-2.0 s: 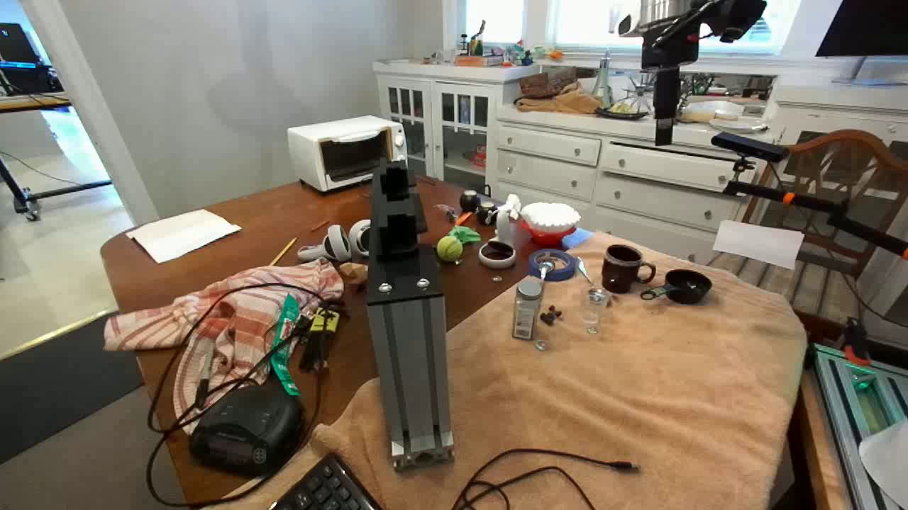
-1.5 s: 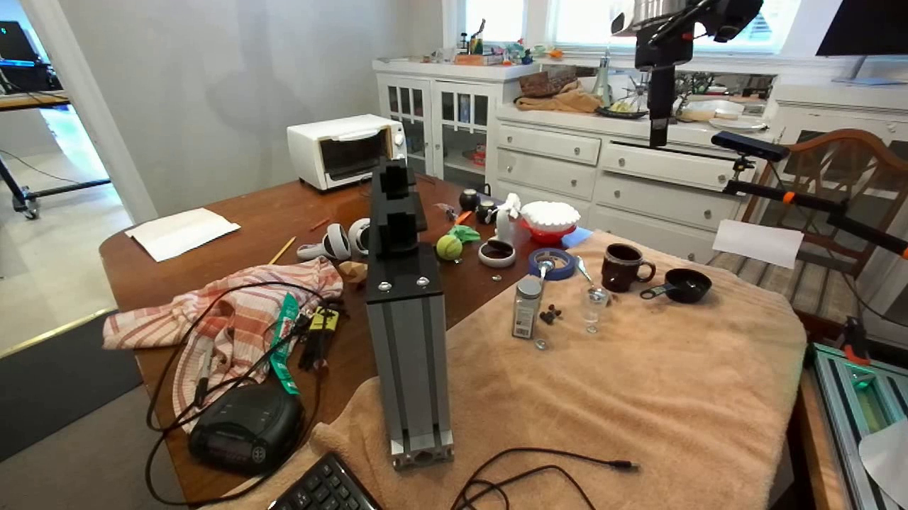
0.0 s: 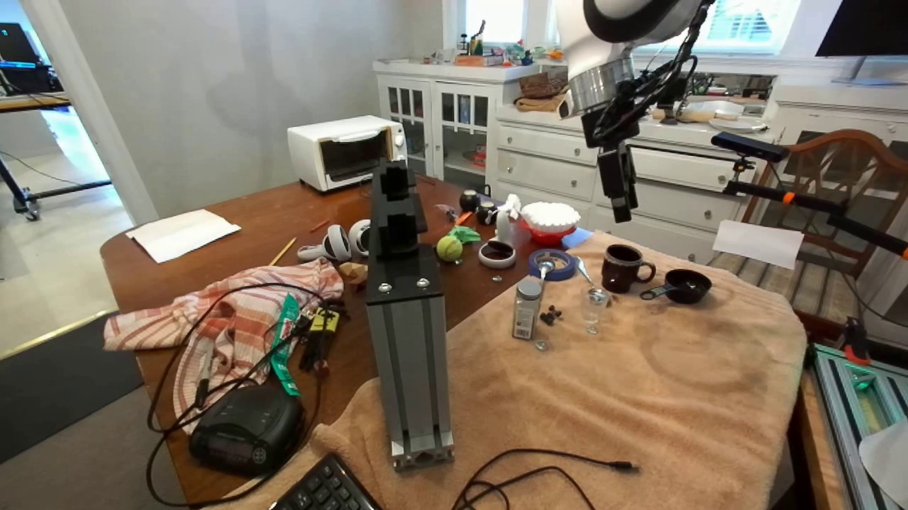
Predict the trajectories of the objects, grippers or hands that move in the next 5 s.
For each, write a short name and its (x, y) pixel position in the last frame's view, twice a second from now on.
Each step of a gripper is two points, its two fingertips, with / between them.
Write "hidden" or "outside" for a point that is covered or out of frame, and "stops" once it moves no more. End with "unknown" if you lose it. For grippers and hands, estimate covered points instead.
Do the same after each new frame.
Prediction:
gripper: (632, 208)/(626, 221) (595, 264)/(594, 281) (560, 251)/(573, 273) (540, 258)/(563, 281) (531, 270)/(559, 289) (546, 286)/(575, 302) (542, 294)/(572, 311) (539, 300)/(562, 321) (535, 295)/(554, 316) stops

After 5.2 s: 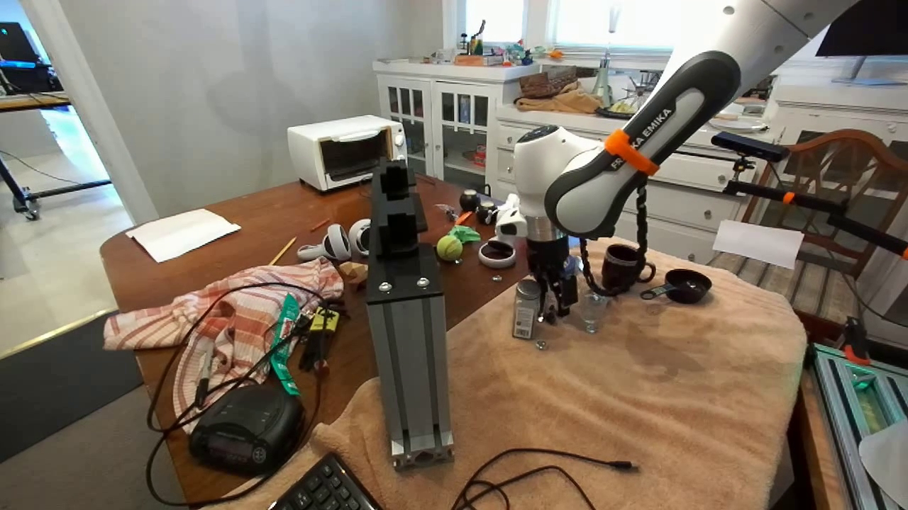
gripper: (543, 293)/(563, 313) (550, 297)/(569, 316) (545, 303)/(562, 320) (542, 307)/(563, 328) (537, 305)/(553, 324) (537, 309)/(552, 327) (542, 312)/(551, 322) (543, 311)/(553, 322) (544, 298)/(565, 319) (545, 300)/(562, 316) (541, 293)/(563, 315)

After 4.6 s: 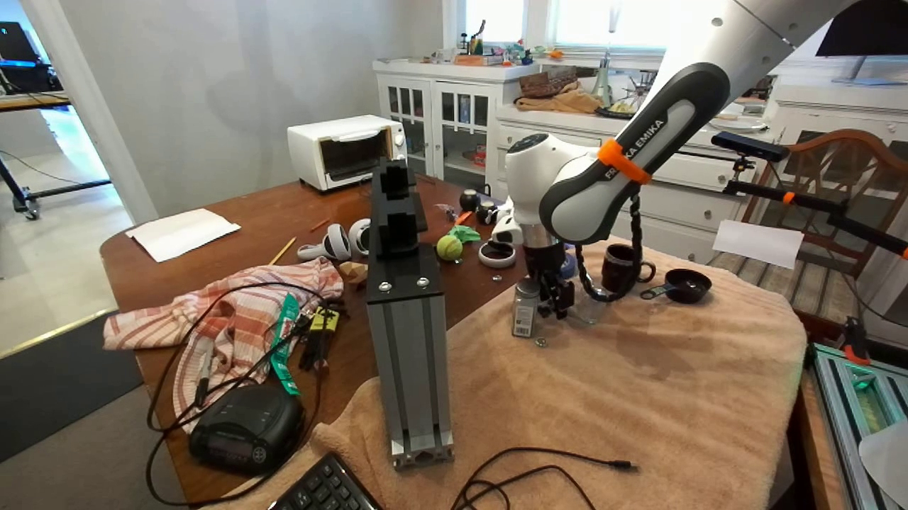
small black knob: (548, 310) (548, 311) (549, 311) (552, 310) (568, 300) (583, 280) (601, 273) (610, 278) (604, 284) (598, 288) (594, 290)
gripper: (545, 299)/(561, 315) (541, 293)/(563, 315) (542, 304)/(555, 316) (545, 309)/(553, 317) (564, 297)/(571, 304) (570, 279)/(576, 286) (598, 262)/(604, 269) (604, 275)/(610, 282) (601, 283)/(608, 290) (596, 285)/(602, 292) (591, 287)/(597, 294)

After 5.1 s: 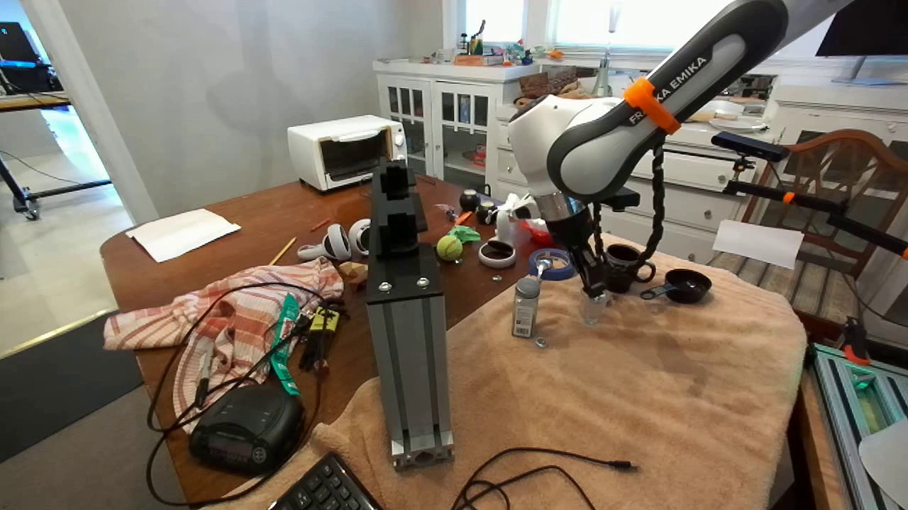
small black knob: (593, 290) (593, 293) (592, 306) stops
gripper: (591, 286)/(597, 293) (592, 284)/(599, 292) (587, 273)/(603, 292) (586, 265)/(596, 283) (579, 263)/(571, 277) (585, 266)/(560, 277) (574, 258)/(543, 267) (570, 252)/(540, 261) (542, 234)/(516, 244) (516, 190)/(501, 203) (497, 143)/(493, 161)

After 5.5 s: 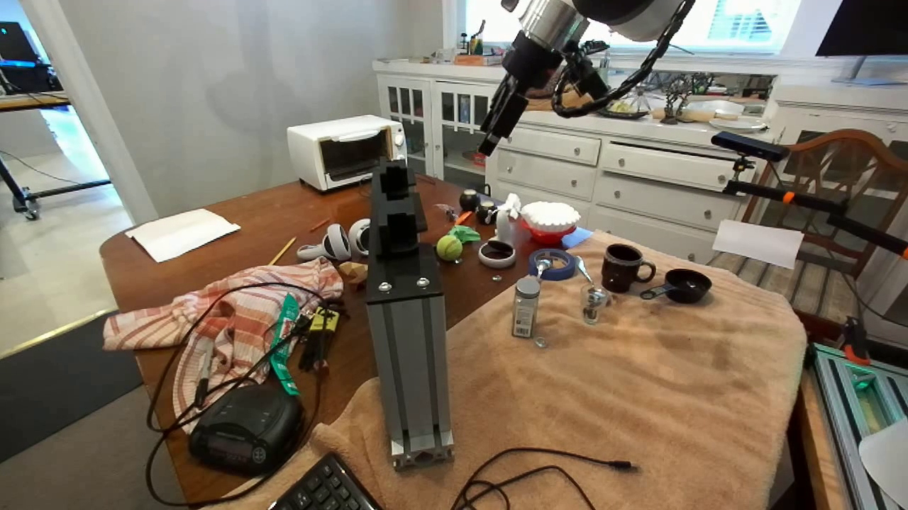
gripper: (484, 132)/(484, 153) (417, 104)/(430, 130) (379, 117)/(397, 146) (388, 139)/(407, 161) (396, 133)/(415, 152) (404, 128)/(406, 143) (400, 122)/(399, 141) (392, 138)/(392, 158) (390, 143)/(388, 165) (396, 150)/(398, 170) (390, 153)/(397, 174)

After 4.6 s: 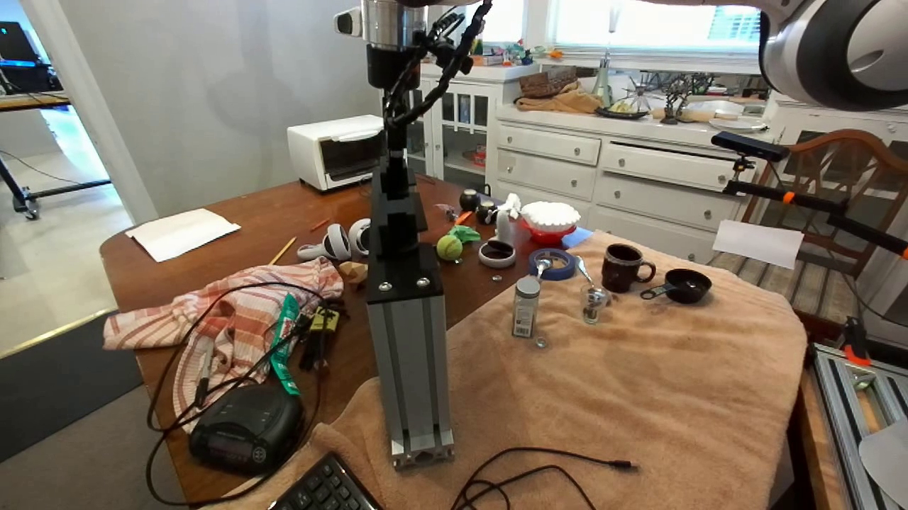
brown T-shaped tool with black grip block: (399, 207) (399, 207) (399, 207) (399, 207) (400, 207) (405, 209) (425, 211) (457, 214) (467, 208) (461, 191) (439, 177)
gripper: (395, 149)/(398, 170) (391, 155)/(398, 175) (396, 162)/(404, 181) (395, 167)/(401, 186) (397, 167)/(399, 179) (399, 165)/(402, 177) (413, 164)/(424, 174) (448, 168)/(457, 177) (460, 168)/(461, 178) (465, 144)/(455, 155) (457, 135)/(440, 145)

